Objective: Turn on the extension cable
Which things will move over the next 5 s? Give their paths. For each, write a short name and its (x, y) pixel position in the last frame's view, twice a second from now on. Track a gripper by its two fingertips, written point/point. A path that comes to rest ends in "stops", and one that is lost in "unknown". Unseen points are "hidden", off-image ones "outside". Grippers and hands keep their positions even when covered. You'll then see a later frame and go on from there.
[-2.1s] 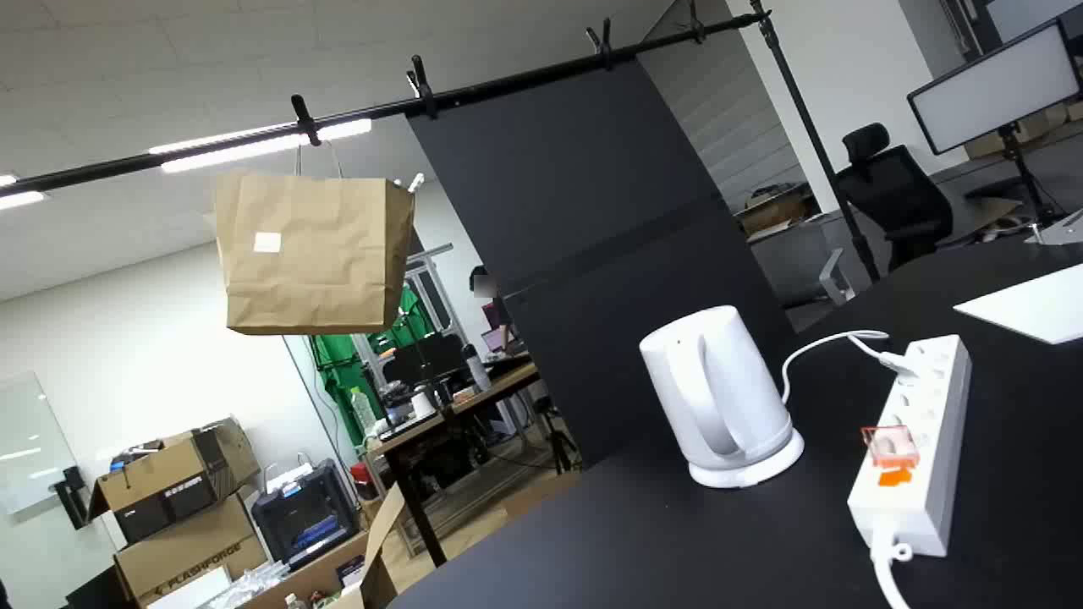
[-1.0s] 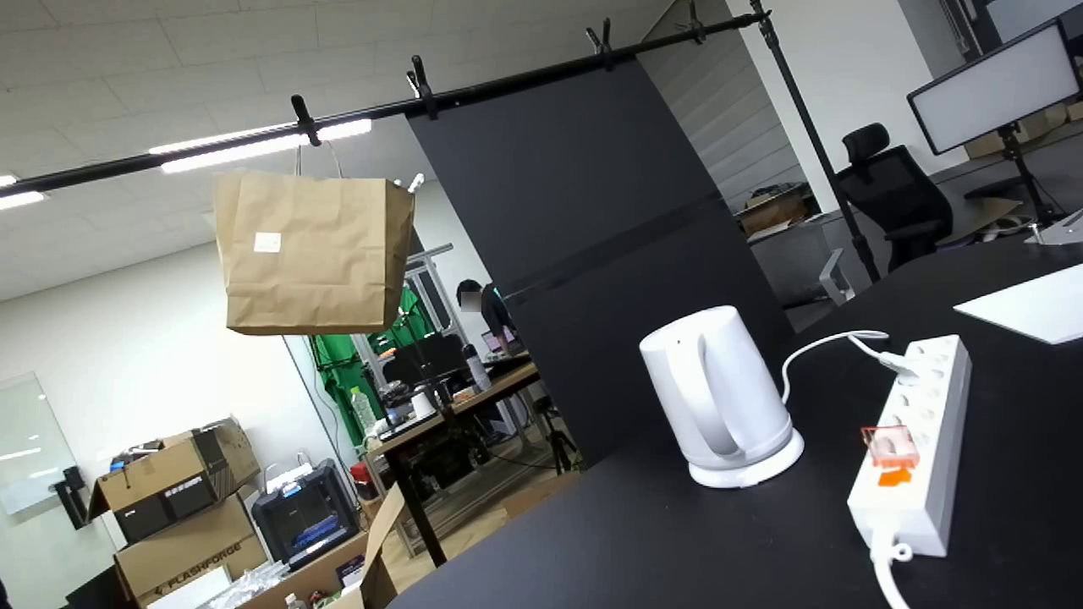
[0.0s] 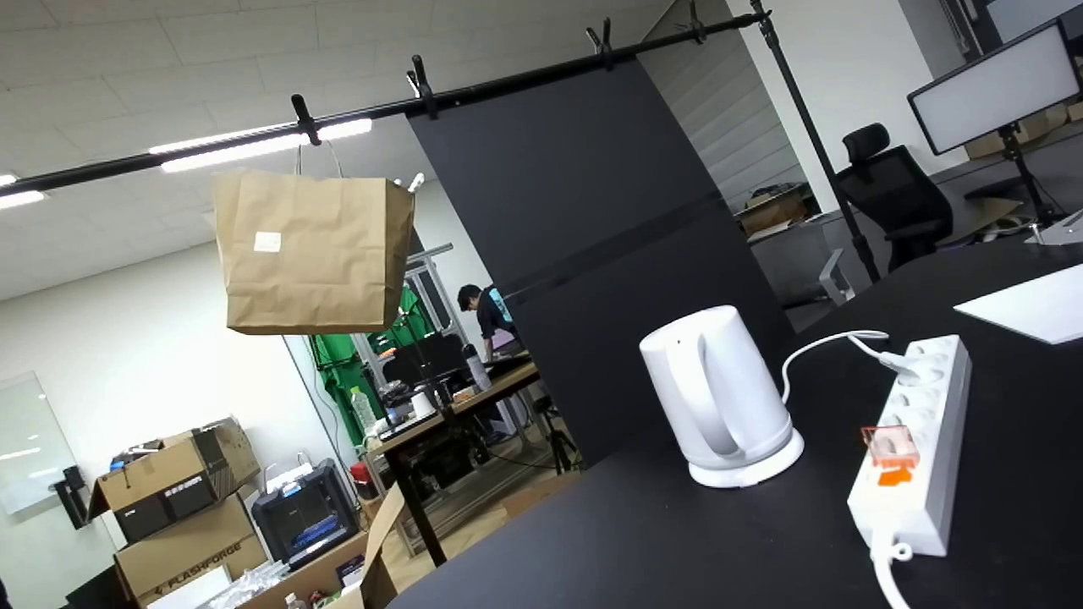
gripper: outside outside (949, 38)/(925, 24) (884, 219)/(879, 235) (849, 338)/(848, 341) (846, 335)/(846, 336) (858, 356)/(858, 357) (851, 387)/(851, 387) (861, 430)/(861, 431) (874, 468)/(873, 468) (883, 467)/(883, 467)

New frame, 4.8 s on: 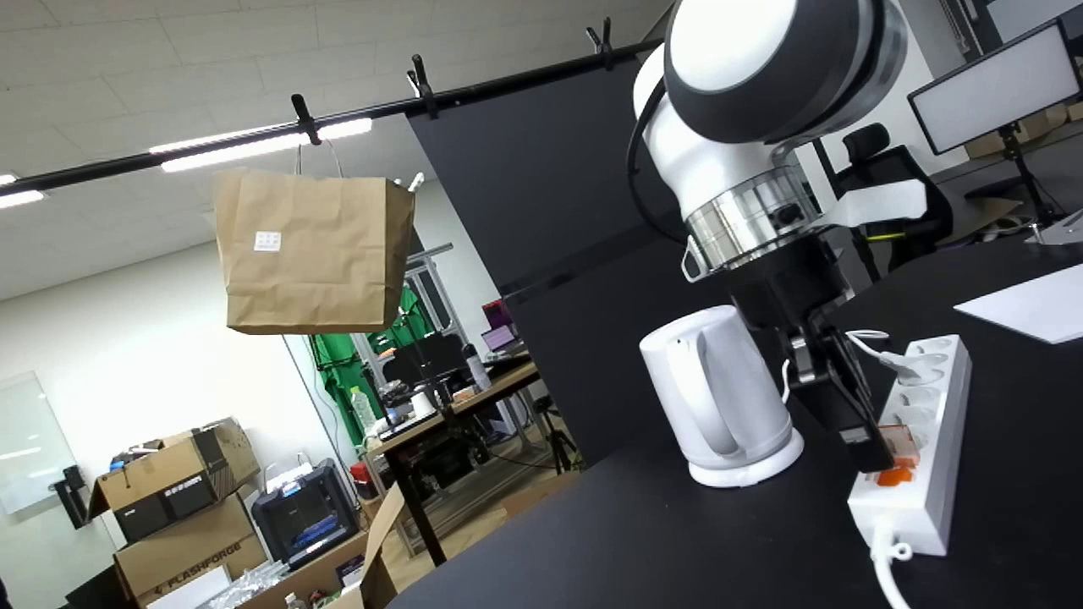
white power strip: (914, 443) (914, 443) (914, 443) (914, 443) (914, 443) (914, 443) (914, 445) (928, 459) (986, 467) (1018, 466) (1022, 464)
gripper: (880, 469)/(880, 469) (890, 467)/(890, 468) (905, 469)/(905, 470) (911, 472)/(911, 473) (908, 472)/(908, 473) (894, 477)/(894, 477) (891, 478)/(891, 479) (900, 487)/(900, 488) (1017, 511)/(1017, 512) outside (997, 442)/(997, 442)

